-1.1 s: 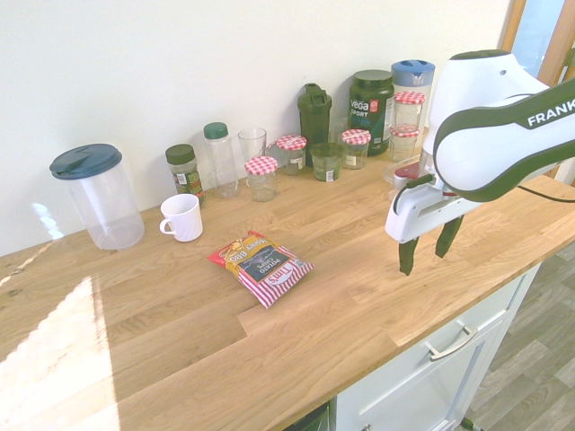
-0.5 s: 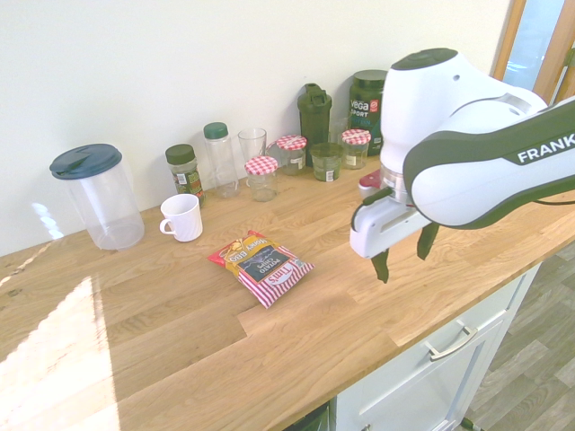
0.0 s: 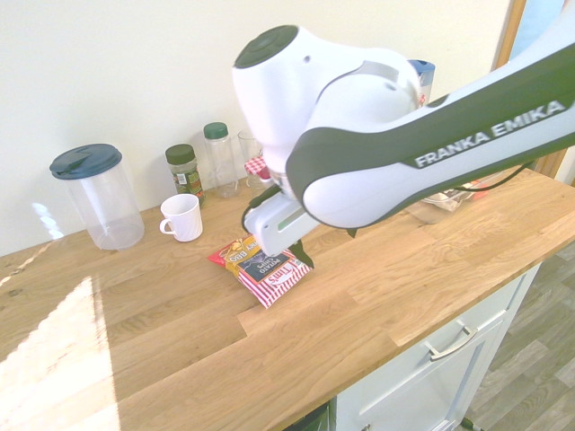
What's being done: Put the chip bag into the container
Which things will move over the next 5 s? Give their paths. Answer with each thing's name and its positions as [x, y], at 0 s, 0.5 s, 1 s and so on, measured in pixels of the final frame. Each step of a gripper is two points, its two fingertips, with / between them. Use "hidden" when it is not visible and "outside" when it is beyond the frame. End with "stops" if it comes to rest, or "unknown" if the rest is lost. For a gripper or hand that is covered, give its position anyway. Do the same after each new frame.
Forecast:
Tim's potato chip bag: [262, 268] [262, 268] [262, 268] [262, 268] [263, 267] [265, 263] [270, 254] [275, 245] [316, 225] [376, 200] [435, 174]
robot gripper: [312, 268]/[353, 238] [268, 288]/[306, 252] [257, 297]/[294, 259] [252, 304]/[288, 265] [259, 297]/[287, 263] [271, 282]/[279, 272] [277, 273]/[285, 264] [283, 264]/[290, 256] [329, 239]/[336, 232] [394, 206]/[401, 200] [460, 173]/[467, 168]

